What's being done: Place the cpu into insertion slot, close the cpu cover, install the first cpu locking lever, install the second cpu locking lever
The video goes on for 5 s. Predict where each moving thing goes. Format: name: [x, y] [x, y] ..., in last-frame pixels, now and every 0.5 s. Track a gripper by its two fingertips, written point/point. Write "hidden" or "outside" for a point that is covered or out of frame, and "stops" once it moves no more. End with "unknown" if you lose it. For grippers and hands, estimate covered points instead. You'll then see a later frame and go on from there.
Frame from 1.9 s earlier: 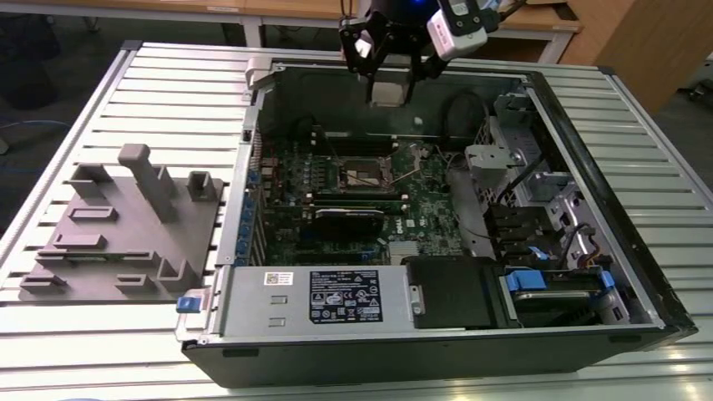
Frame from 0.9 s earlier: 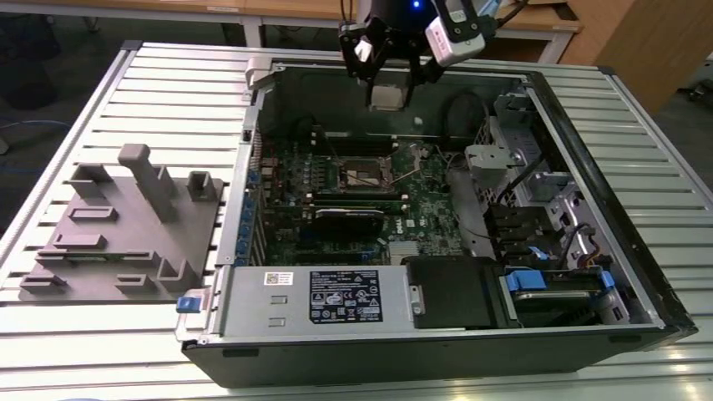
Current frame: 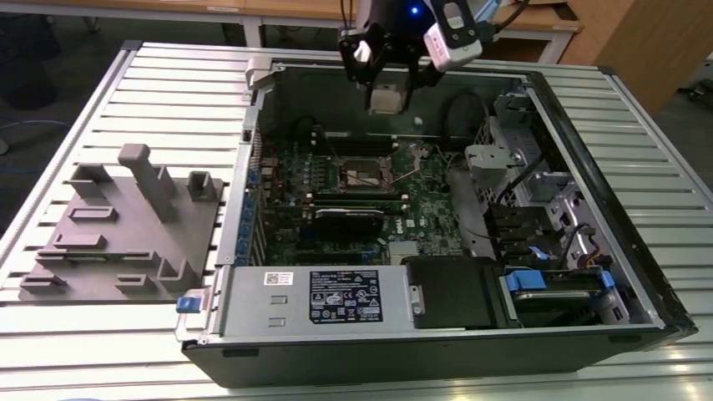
silver square cpu: [385, 101] [385, 103] [385, 105] [384, 107] [383, 110] [383, 111] [383, 112] stops
gripper: [401, 108]/[368, 106] [400, 110]/[368, 107] [400, 112]/[368, 110] [399, 114]/[367, 113] [399, 116]/[367, 115] [399, 117]/[367, 115] [398, 118]/[366, 117] stops

